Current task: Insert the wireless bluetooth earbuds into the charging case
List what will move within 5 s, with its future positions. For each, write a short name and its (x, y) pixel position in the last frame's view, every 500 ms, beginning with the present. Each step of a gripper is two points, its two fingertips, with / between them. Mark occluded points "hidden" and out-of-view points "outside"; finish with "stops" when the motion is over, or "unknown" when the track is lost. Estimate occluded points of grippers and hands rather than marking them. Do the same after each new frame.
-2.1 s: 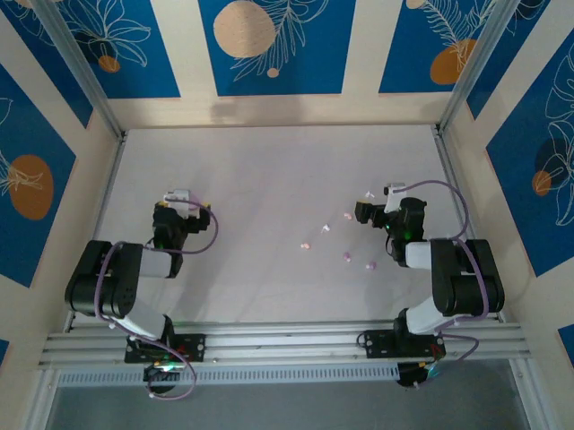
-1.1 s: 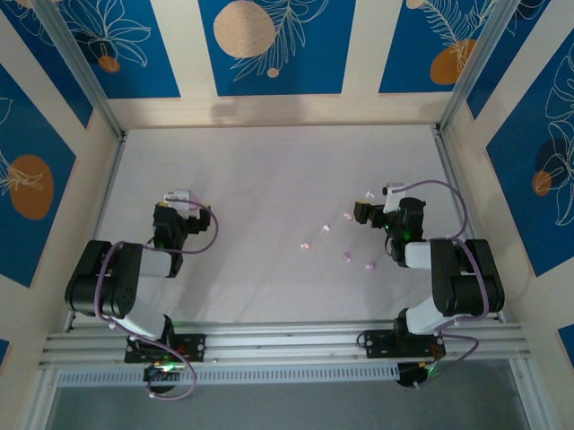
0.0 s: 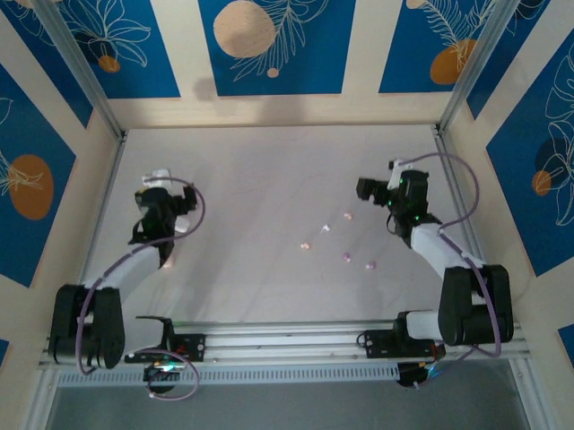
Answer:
white charging case: (180, 225) (180, 225) (180, 225) (180, 225) (180, 225) (203, 239) hidden hidden (266, 258) stops
robot's left gripper: (151, 190)/(185, 185) (161, 220)/(185, 209) (168, 229)/(187, 215) (172, 231)/(188, 216) (176, 231)/(186, 220) (189, 239)/(198, 230) (238, 257)/(250, 249) (261, 264)/(278, 253) (231, 242)/(255, 228) (184, 241)/(212, 227) (184, 239)/(216, 230)
robot's right gripper: (364, 181)/(393, 184) (354, 180)/(377, 191) (347, 187)/(371, 198) (347, 190)/(371, 201) (347, 192)/(372, 203) (347, 194)/(372, 206) (346, 200)/(371, 212) (344, 206)/(369, 217) (314, 230)/(335, 228) (275, 275)/(287, 254) (267, 268)/(276, 247)

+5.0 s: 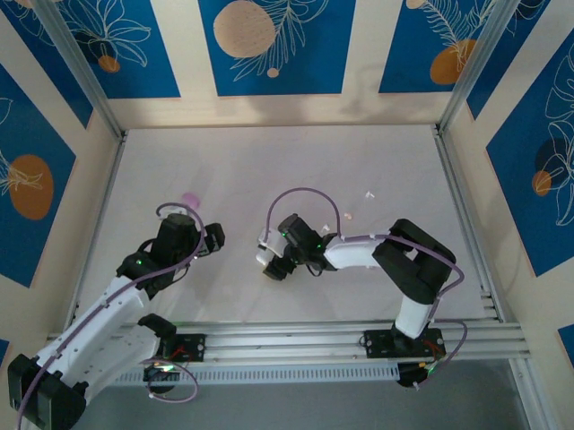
white charging case: (266, 258) (266, 256) (264, 249) (267, 228) (277, 220) (279, 219) (278, 219) (278, 218) (278, 218) (278, 217) (274, 212)
robot's left gripper: (184, 239)/(216, 230) (186, 236)/(217, 229) (199, 233)/(223, 230) (238, 219)/(252, 224) (268, 219)/(276, 227) (267, 218)/(278, 228) (277, 223)/(283, 229) (280, 222)/(285, 226) (281, 223)/(285, 227) (283, 224)/(285, 226) (273, 215)/(275, 220)
robot's right gripper: (267, 267)/(276, 247) (266, 263)/(272, 248) (266, 261)/(270, 249) (275, 229)/(279, 214) (280, 230)/(283, 214) (282, 230)/(285, 214) (280, 231)/(283, 216) (280, 230)/(283, 214) (280, 230)/(283, 214) (280, 231)/(285, 212) (313, 192)/(328, 181)

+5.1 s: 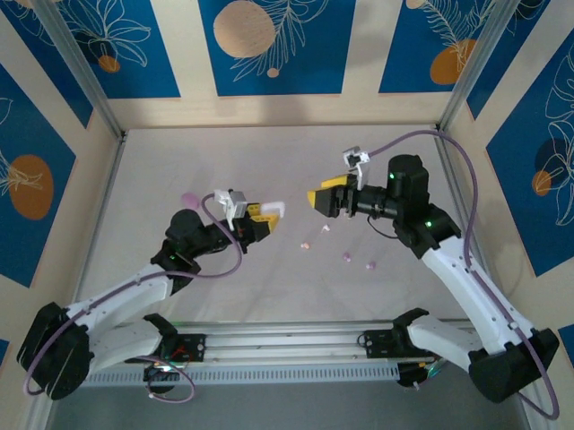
white charging case: (273, 211) (275, 210) (277, 210) (277, 210) (272, 211) (263, 215) (262, 217) stops
robot's left gripper: (275, 212)/(277, 216) (282, 209)/(284, 213) (283, 211)/(285, 215) (283, 214)/(284, 219) (275, 214)/(277, 219) (265, 219)/(268, 224) (264, 222)/(267, 227) stops
robot's right gripper: (308, 194)/(321, 185) (285, 213)/(299, 206) (285, 212)/(299, 206) (284, 201)/(299, 197) (299, 190)/(314, 184) (343, 200)/(357, 206) (326, 217)/(340, 222) (323, 221)/(337, 226) (319, 224)/(333, 228) (314, 223)/(327, 226) (312, 221)/(324, 222)

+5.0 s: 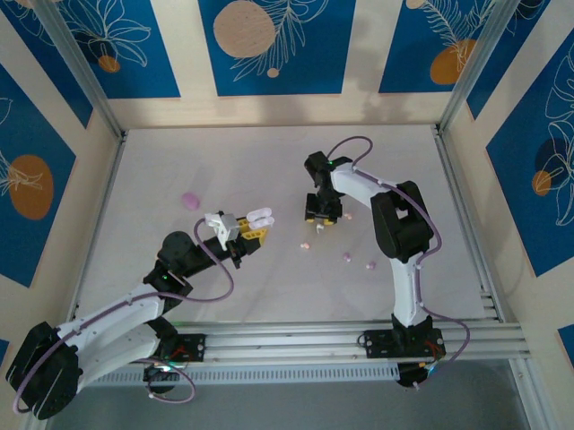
white charging case: (260, 219) (260, 219) (260, 219) (260, 219) (262, 219) (280, 217) (295, 211) (298, 207) (296, 205) stops
robot's left gripper: (263, 224)/(266, 229) (263, 224)/(266, 229) (263, 224)/(266, 229) (263, 224)/(266, 229) (263, 224)/(266, 229) (281, 225)/(284, 229) (301, 215)/(305, 219) (302, 210)/(306, 214) (300, 207)/(304, 212) stops
robot's right gripper: (312, 221)/(324, 222) (317, 225)/(328, 226) (317, 226)/(327, 227) (318, 226)/(327, 227) (319, 220)/(326, 220) (323, 182)/(330, 182) (312, 185)/(318, 185) (297, 193)/(302, 192) (289, 199)/(295, 197) stops

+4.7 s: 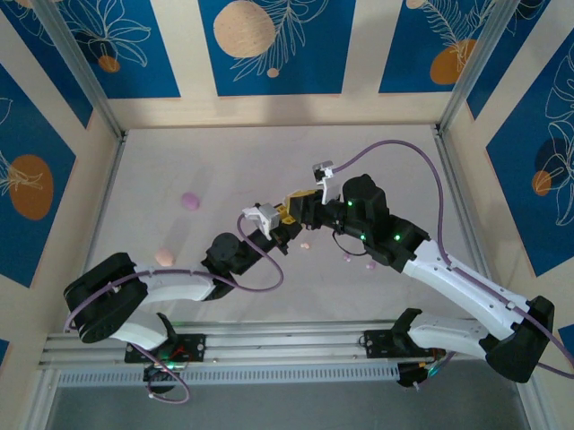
white charging case: (294, 203) (294, 202) (294, 201) (293, 201) (294, 204) (292, 206) (287, 209) (282, 212) (283, 214) (282, 212) (281, 211)
robot's left gripper: (299, 206)/(303, 210) (298, 205)/(303, 210) (298, 204)/(302, 209) (297, 206)/(301, 210) (296, 208)/(300, 212) (296, 209)/(301, 214) (292, 211)/(296, 215) (284, 216)/(288, 221) (285, 219)/(289, 223) (283, 214)/(286, 218) (283, 214)/(286, 218)
robot's right gripper: (287, 200)/(293, 198) (287, 201)/(292, 198) (290, 201)/(296, 198) (288, 203)/(294, 200) (288, 206)/(294, 203) (287, 208)/(297, 203) (291, 203)/(305, 198) (347, 171)/(361, 175) (363, 193)/(376, 200) (367, 180)/(381, 186) (364, 185)/(377, 191)

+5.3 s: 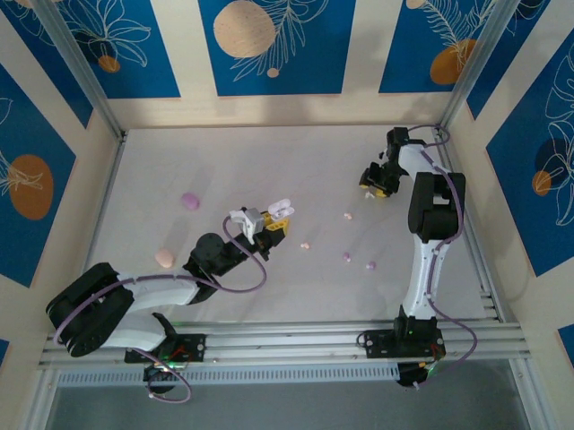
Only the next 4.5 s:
robot's right gripper: (363, 187)/(375, 193) (359, 193)/(371, 198) (364, 193)/(376, 195) (361, 194)/(373, 194) (363, 194)/(372, 194) (363, 195)/(372, 195) (366, 195)/(373, 195) (358, 192)/(365, 192) (328, 179)/(336, 177) (299, 189)/(306, 185)

